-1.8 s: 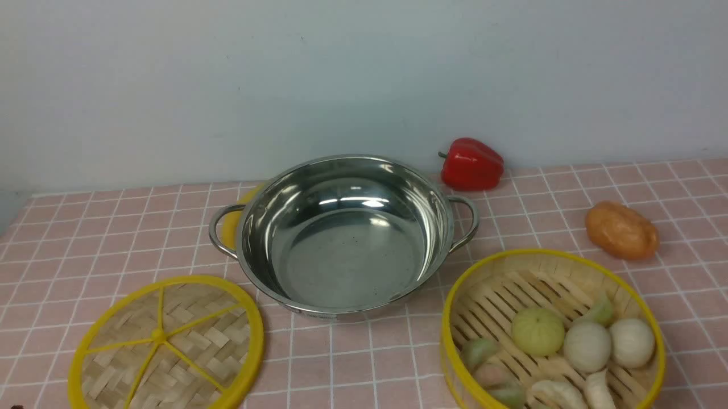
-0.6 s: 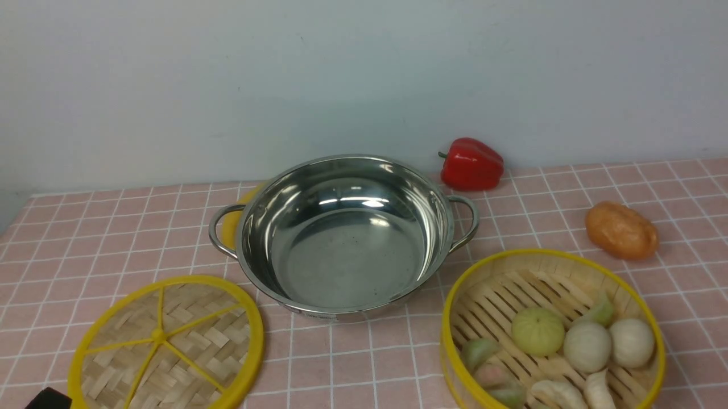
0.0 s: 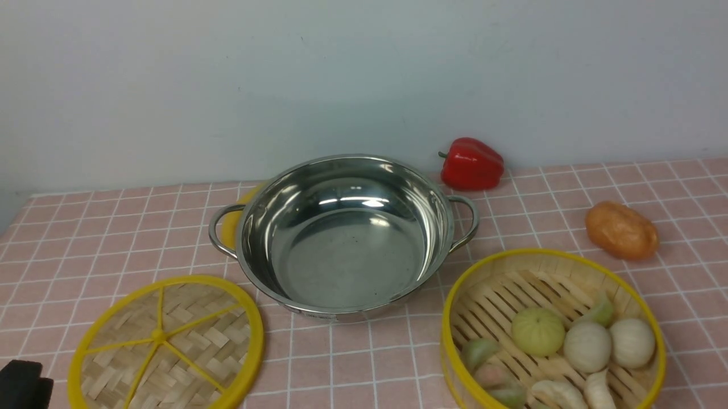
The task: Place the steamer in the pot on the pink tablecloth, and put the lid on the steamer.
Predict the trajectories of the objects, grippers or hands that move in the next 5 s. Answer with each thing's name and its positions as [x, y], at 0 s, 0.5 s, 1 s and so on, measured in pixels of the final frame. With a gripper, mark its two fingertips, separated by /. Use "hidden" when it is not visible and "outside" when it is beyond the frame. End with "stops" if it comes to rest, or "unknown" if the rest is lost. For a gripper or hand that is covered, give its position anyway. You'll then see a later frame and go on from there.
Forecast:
bamboo steamer with dumplings and buns: [554, 340] [554, 340] [554, 340] [554, 340] [554, 340] [554, 340] [554, 340] [555, 341] [563, 323] [572, 304] [521, 271]
robot's left gripper: [40, 381]/[32, 368] outside [84, 281]/[97, 280] [67, 336]/[75, 336] [73, 310]/[83, 310] [73, 309]/[84, 309] [73, 304]/[85, 304] [72, 303]/[86, 303] [73, 296]/[87, 296] stops
robot's right gripper: outside outside [704, 241]/outside [650, 267]/[670, 259] [617, 294]/[631, 280] [626, 282]/[642, 270] [612, 296]/[628, 285] [613, 294]/[620, 289] [623, 311]/[629, 308] [655, 326]/[663, 323] [638, 193]/[648, 192]

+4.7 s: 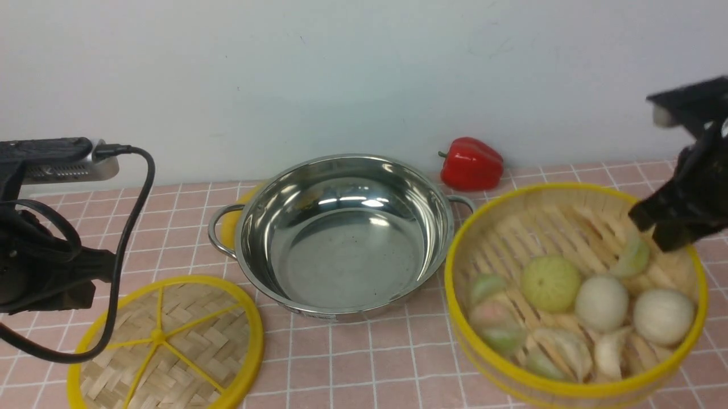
bamboo steamer with dumplings and buns: [576, 297] [485, 254] [394, 211] [354, 215] [347, 232] stops
woven lid with yellow rim: [166, 349] [166, 349] [166, 349] [166, 349] [166, 349] [166, 349] [166, 349] [166, 349] [138, 341] [104, 331] [189, 219]
robot's left gripper: [73, 296]/[87, 296] [73, 296]/[87, 296] [73, 296]/[87, 296] [73, 295]/[87, 295] [74, 290]/[88, 290] [73, 286]/[90, 285] [90, 280]/[120, 279] [136, 314]/[163, 311] [155, 340]/[179, 338] [128, 340]/[140, 339] [179, 145]/[193, 148]
robot's right gripper: [666, 258]/[676, 255] [565, 168]/[574, 168] [441, 151]/[449, 152] [431, 196]/[438, 196] [415, 215]/[422, 215] [388, 146]/[418, 146] outside outside outside outside outside

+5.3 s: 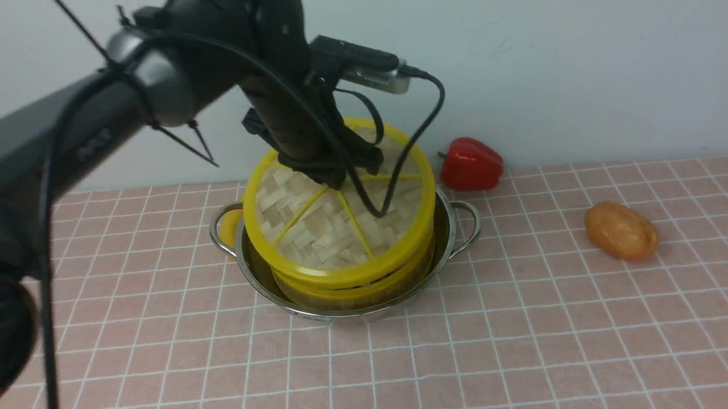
woven lid with yellow rim: [339, 202] [345, 218] [347, 225] stops
robot's left gripper: [326, 176]/[337, 180] [339, 199]/[349, 203] [339, 197]/[349, 201] [322, 155]/[354, 168] outside [162, 208]/[162, 208] [162, 365]/[163, 366] [86, 367]/[90, 368] outside stops

